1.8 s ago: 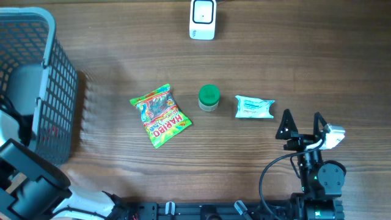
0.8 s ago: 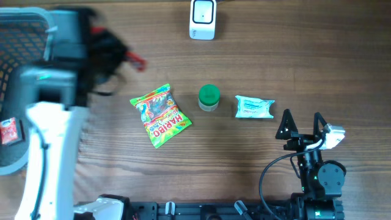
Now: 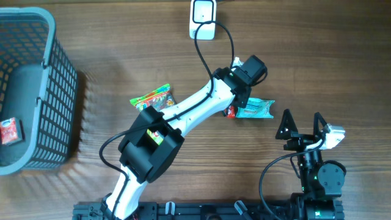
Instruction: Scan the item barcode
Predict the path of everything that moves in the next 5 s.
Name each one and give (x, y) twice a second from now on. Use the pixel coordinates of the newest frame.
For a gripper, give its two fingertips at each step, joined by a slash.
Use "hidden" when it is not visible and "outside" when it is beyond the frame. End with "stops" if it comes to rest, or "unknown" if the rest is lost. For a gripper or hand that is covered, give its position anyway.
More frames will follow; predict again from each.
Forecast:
red Nescafe stick sachet: (232, 97) (229, 106) stops
small red and white packet: (10, 131) (10, 131) (10, 131) hidden hidden hidden (13, 130) hidden hidden hidden (117, 69)
robot's left gripper: (232, 95)/(232, 95) (220, 96)/(241, 105) (204, 40)/(241, 51) (16, 81)/(45, 46) (6, 138)/(3, 103) (15, 144)/(12, 113) (8, 150)/(2, 120) (12, 148)/(6, 119) (16, 132)/(16, 131) outside (149, 56)/(150, 55)

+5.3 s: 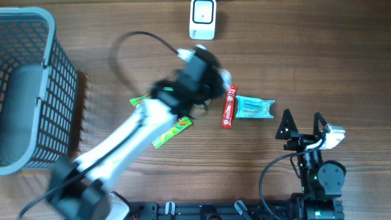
small red and white packet: (221, 79) (239, 115) (246, 124) (248, 127) (247, 127) (250, 128) (248, 128) (250, 131) stops
robot's left gripper: (220, 86)/(221, 86) (239, 122)/(240, 122) (243, 133)/(247, 133) (226, 118)/(246, 118) (246, 117)/(246, 117) (250, 129)/(250, 129) (251, 113)/(251, 113) (253, 134)/(253, 134) (234, 101)/(237, 101) outside outside

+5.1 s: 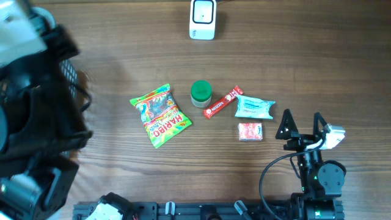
small jar with green lid: (201, 94) (201, 94) (201, 94) (201, 94) (201, 94) (201, 94) (201, 94) (201, 94) (201, 94) (202, 95) (210, 95)
robot's left gripper: outside outside outside/(16, 90) outside outside outside outside outside outside stops
robot's right gripper: (287, 110)/(315, 113) (276, 114)/(287, 115) (294, 104)/(310, 108) (265, 62)/(291, 72) (220, 58)/(246, 77) (217, 95)/(236, 121) (206, 77)/(225, 102) (191, 81)/(205, 107) (193, 85)/(205, 110) (195, 90)/(206, 104) (194, 88)/(214, 90)

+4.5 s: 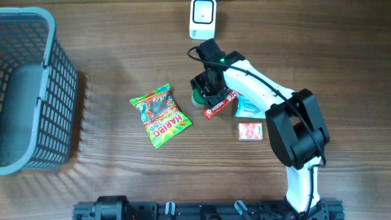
red Nescafe stick sachet: (223, 102) (225, 105) (228, 106) (229, 107) (230, 107) stops
small jar with green lid: (202, 95) (210, 95) (215, 96) (216, 97) (217, 98) (216, 99) (211, 98) (208, 97) stops
robot's right gripper: (195, 90)/(206, 104) (194, 88)/(214, 90) (205, 94)/(232, 88) (200, 80)/(228, 92) (206, 90)/(218, 114) (206, 98)/(216, 115) (198, 101)/(220, 104) (196, 103)/(224, 103) (194, 87)/(219, 102) (198, 96)/(220, 110) (199, 99)/(214, 109)

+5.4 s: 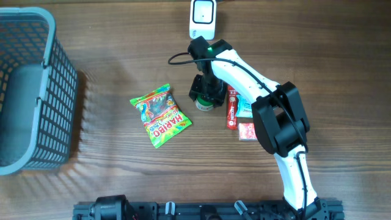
small jar with green lid: (206, 97) (210, 88) (213, 81) hidden hidden hidden hidden hidden hidden hidden (331, 69)
robot's left gripper: outside outside/(48, 184) (52, 148)/(100, 144) (93, 123)/(130, 126) (103, 125)/(137, 129) (102, 125)/(137, 129) (103, 126)/(137, 130) (106, 132)/(139, 135) (110, 142)/(142, 144) stops
robot's right gripper: (196, 101)/(213, 106) (196, 101)/(214, 102) (201, 84)/(221, 84) (207, 78)/(228, 77) (201, 27)/(222, 25) (193, 11)/(213, 8) (205, 7)/(223, 5) (207, 14)/(225, 13) (251, 32)/(269, 37) (319, 50)/(323, 67) (331, 59)/(332, 78)

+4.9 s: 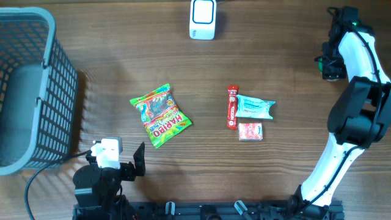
small jar with green lid: (329, 67) (339, 77) (345, 80) hidden hidden (346, 79) stops
teal wipes packet: (255, 108) (255, 108) (255, 108) (255, 108) (255, 108) (253, 112) (246, 108) (250, 106) (257, 107) (256, 107) (257, 111)
robot's right gripper: (331, 58)/(332, 78) (346, 69)/(345, 89) (358, 56)/(358, 83) (291, 58)/(316, 80) (255, 109)/(277, 124) (260, 109)/(265, 114) (252, 109)/(253, 110) (256, 103)/(259, 107) (226, 105)/(239, 107) (261, 95)/(262, 95) (263, 99)/(263, 99)

